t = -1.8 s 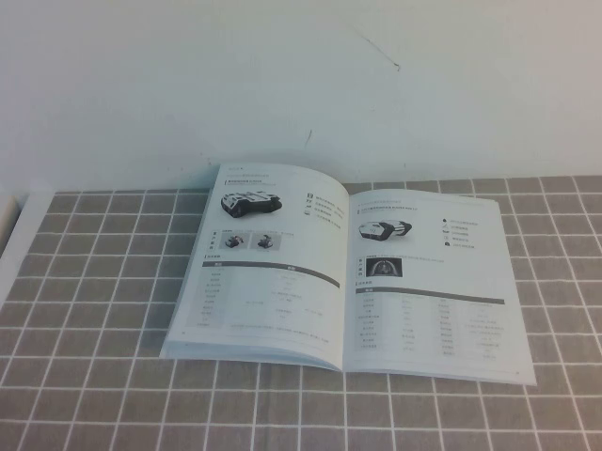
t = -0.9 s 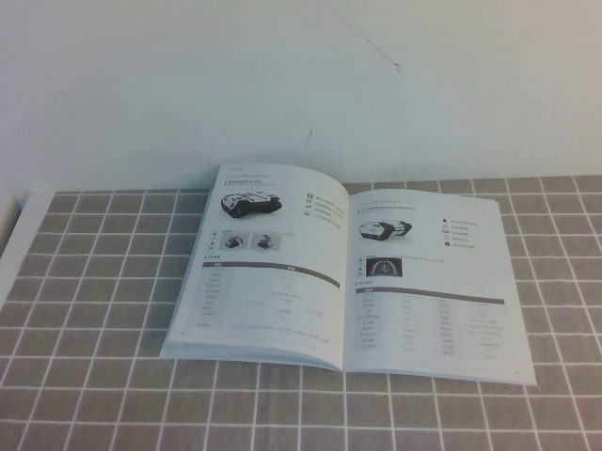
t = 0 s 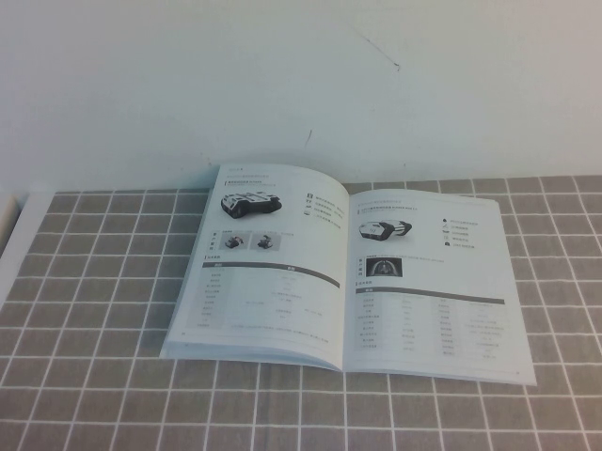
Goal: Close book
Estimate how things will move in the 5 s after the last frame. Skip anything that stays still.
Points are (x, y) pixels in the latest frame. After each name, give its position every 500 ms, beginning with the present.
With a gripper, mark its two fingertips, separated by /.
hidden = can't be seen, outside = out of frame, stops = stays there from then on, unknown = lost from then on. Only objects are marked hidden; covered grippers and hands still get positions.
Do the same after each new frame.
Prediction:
left gripper: outside outside outside outside outside outside outside outside (102, 298)/(104, 314) (141, 255)/(145, 278) (178, 226)/(173, 250)
right gripper: outside outside outside outside outside outside outside outside (467, 281)/(473, 293) (471, 291)/(479, 305) (475, 300)/(483, 314)

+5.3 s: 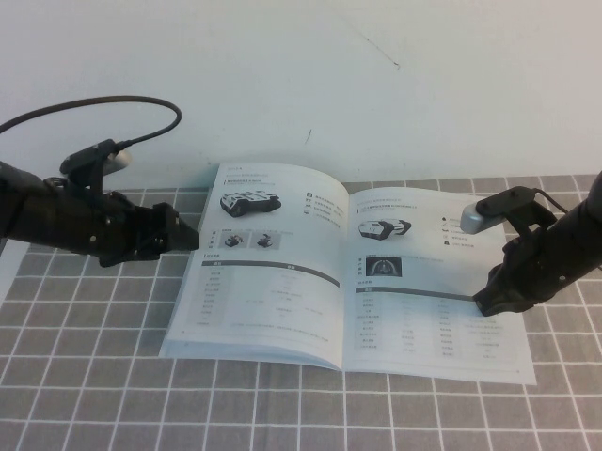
white printed booklet: (345, 277) (345, 277) (345, 277) (349, 274) (375, 267) (395, 255) (421, 265) (426, 273) (432, 286) stops
left gripper: (198, 241)/(160, 255) (211, 252)/(171, 266) (216, 271)/(179, 286) (228, 271)/(191, 289) (282, 248)/(247, 273) (314, 178)/(292, 214) (368, 166)/(354, 200) (391, 147)/(372, 181) (401, 104)/(383, 140) (357, 80)/(344, 108) (301, 62)/(292, 80)
right gripper: (475, 300)/(483, 314) (475, 300)/(483, 314) (475, 300)/(483, 314) (475, 300)/(483, 314) (475, 300)/(483, 314) (475, 300)/(484, 314) (479, 291)/(488, 305) (496, 245)/(503, 258) (487, 188)/(495, 201) (485, 212)/(495, 224) (485, 257)/(498, 268)

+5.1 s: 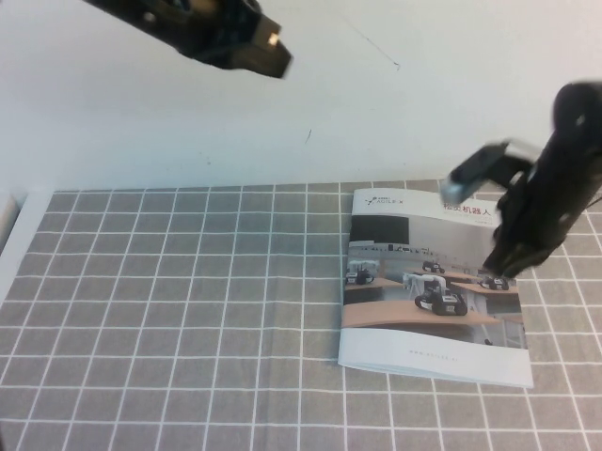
left gripper: (290, 58)/(282, 74) (152, 71)/(144, 92) (66, 209)/(61, 232) (13, 269)/(42, 381) (13, 298)/(45, 424) (16, 306)/(48, 432) (18, 312)/(49, 435) outside outside outside outside
right gripper: (485, 266)/(499, 276) (593, 143)/(600, 154) outside outside outside outside outside outside outside outside outside

